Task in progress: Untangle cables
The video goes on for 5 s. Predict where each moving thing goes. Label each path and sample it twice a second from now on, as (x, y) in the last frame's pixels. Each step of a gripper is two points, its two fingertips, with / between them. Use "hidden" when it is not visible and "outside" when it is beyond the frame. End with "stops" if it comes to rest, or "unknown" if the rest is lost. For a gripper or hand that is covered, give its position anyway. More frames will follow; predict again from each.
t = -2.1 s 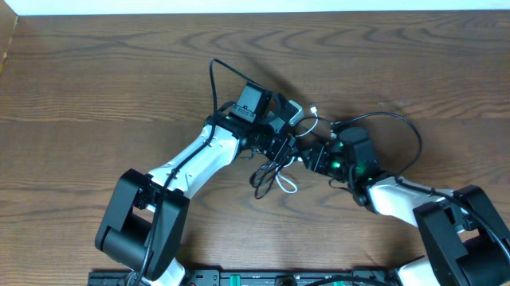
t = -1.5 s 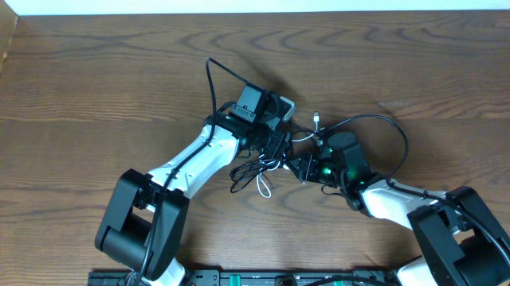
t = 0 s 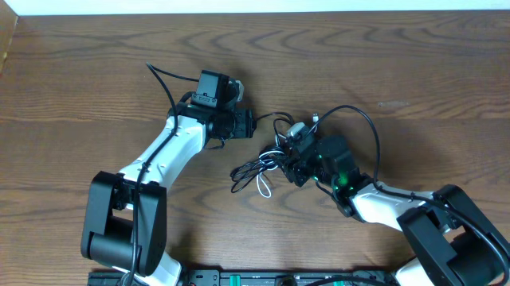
white cable: (275, 160) (278, 153) (285, 151) (296, 154) (303, 156) (303, 156) (302, 155) (301, 154) (303, 152) stops
black cable: (269, 155) (277, 147) (288, 145) (304, 150) (314, 153) (314, 153) (314, 153) (313, 152) (314, 154) stops
left gripper: (254, 128)/(255, 121) (254, 129)/(255, 121) (259, 131)/(260, 124) (271, 136)/(273, 131) (280, 141)/(282, 137) (283, 144)/(285, 140) (284, 143)/(286, 139) (284, 142)/(286, 138) (292, 150)/(294, 146) (302, 160)/(304, 156) (302, 161)/(304, 156)
right gripper: (278, 165)/(281, 155) (289, 155)/(291, 147) (299, 151)/(302, 145) (311, 157)/(313, 151) (318, 160)/(320, 155) (317, 162)/(319, 156) (315, 163)/(316, 156) (312, 162)/(314, 156) (313, 156)/(315, 151) (315, 149)/(318, 144) (309, 146)/(312, 141)

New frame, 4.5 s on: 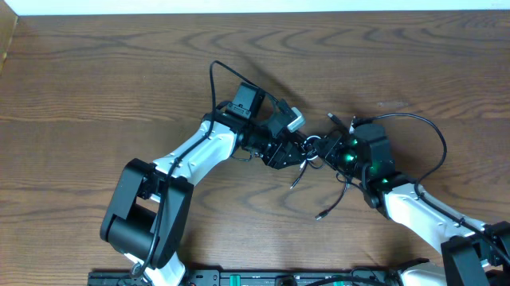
white cable: (304, 149) (301, 148) (298, 147) (298, 151) (294, 149) (288, 143) (298, 150) (307, 156) (308, 160) (311, 169) (310, 169)
black cable: (316, 157) (314, 156) (312, 156) (309, 152) (303, 147) (302, 144) (307, 149) (310, 150) (312, 151) (312, 154) (312, 156)
left gripper: (302, 160)/(304, 156) (302, 161)/(304, 156) (301, 161)/(304, 156) (295, 155)/(298, 151) (284, 149)/(288, 144) (282, 148)/(286, 144) (292, 152)/(294, 147) (302, 158)/(304, 153) (306, 162)/(308, 157) (299, 161)/(302, 156) (292, 158)/(296, 154)
right gripper: (315, 149)/(318, 144) (309, 146)/(312, 141) (304, 143)/(307, 138) (306, 145)/(309, 141) (308, 153)/(309, 149) (304, 153)/(305, 149) (305, 152)/(307, 147) (310, 149)/(312, 144) (313, 151)/(316, 146) (316, 157)/(319, 152) (316, 162)/(319, 156)

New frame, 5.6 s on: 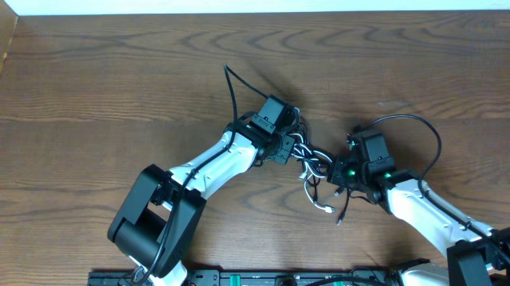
white cable: (310, 165) (301, 152) (304, 149) (307, 149) (308, 146) (308, 144) (307, 143) (304, 142) (302, 143) (299, 144) (296, 146)
black cable: (316, 161) (310, 148) (312, 145) (313, 145) (312, 139) (311, 138) (310, 137) (307, 136) (304, 136) (303, 140) (302, 144)
right gripper: (328, 172)/(329, 167) (325, 167)/(326, 162) (316, 159)/(318, 155) (315, 153)/(318, 146) (314, 145)/(318, 136) (313, 139)/(318, 129) (310, 136)/(315, 127) (303, 139)/(307, 132) (300, 139)/(303, 134) (297, 140)/(299, 135) (293, 140)/(295, 136)

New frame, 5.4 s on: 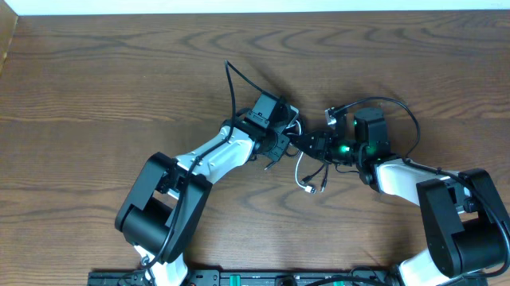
black cable: (300, 148) (306, 142) (308, 139) (308, 137) (308, 137) (308, 137) (308, 137) (304, 136) (301, 140) (298, 148) (296, 151)
right gripper: (291, 141)/(292, 137) (299, 139)/(302, 134) (305, 139)/(307, 133) (308, 141)/(310, 132) (313, 142)/(314, 130) (310, 141)/(312, 128) (308, 145)/(308, 133) (304, 142)/(306, 134) (300, 142)/(302, 137) (296, 146)/(297, 143) (297, 155)/(298, 152)

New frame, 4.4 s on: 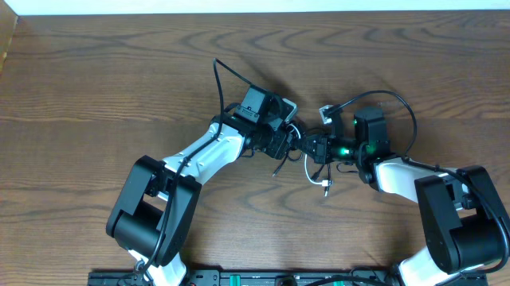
white cable: (296, 146) (293, 147) (291, 147) (290, 148) (287, 147) (282, 145) (284, 144) (288, 144) (293, 146) (299, 150) (312, 155)
black cable: (299, 147) (297, 150) (296, 151) (297, 150) (295, 145) (290, 141) (295, 141) (300, 142) (304, 146) (308, 150) (319, 153)
left gripper: (285, 149)/(289, 145) (285, 149)/(289, 144) (285, 149)/(289, 144) (286, 148)/(290, 144) (279, 146)/(283, 141) (277, 140)/(278, 135) (285, 139)/(285, 134) (294, 142)/(295, 137) (295, 145)/(297, 140) (289, 146)/(291, 140) (288, 148)/(290, 143)
right gripper: (296, 145)/(297, 141) (297, 154)/(298, 150) (298, 158)/(299, 155) (298, 158)/(299, 155) (298, 156)/(299, 153) (297, 151)/(298, 146) (297, 150)/(299, 144) (299, 147)/(301, 141) (306, 147)/(307, 141) (317, 152)/(318, 145) (330, 155)/(331, 149)

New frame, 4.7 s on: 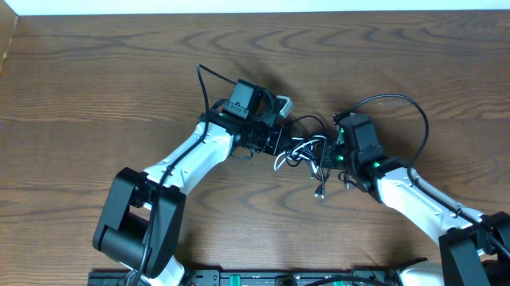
white cable: (301, 152) (317, 156) (324, 154) (323, 151) (320, 152) (314, 153) (307, 154) (296, 155) (263, 122) (272, 124) (284, 130)
black cable: (310, 152) (324, 153) (330, 154) (329, 155) (324, 158) (315, 161) (305, 163) (293, 161) (269, 137) (278, 143) (289, 152)
left gripper: (287, 146)/(289, 141) (289, 149)/(290, 144) (299, 163)/(303, 156) (313, 175)/(319, 164) (314, 172)/(320, 162) (305, 165)/(311, 159) (296, 158)/(301, 155) (282, 149)/(287, 146) (254, 129)/(256, 125) (261, 131)/(263, 127) (270, 135)/(272, 130)
right gripper: (320, 153)/(322, 147) (334, 155)/(336, 150) (339, 154)/(340, 148) (335, 152)/(337, 146) (329, 156)/(331, 150) (321, 161)/(322, 157) (314, 168)/(315, 164) (312, 185)/(313, 181) (338, 203)/(338, 198) (330, 186)/(331, 181) (320, 166)/(321, 161)

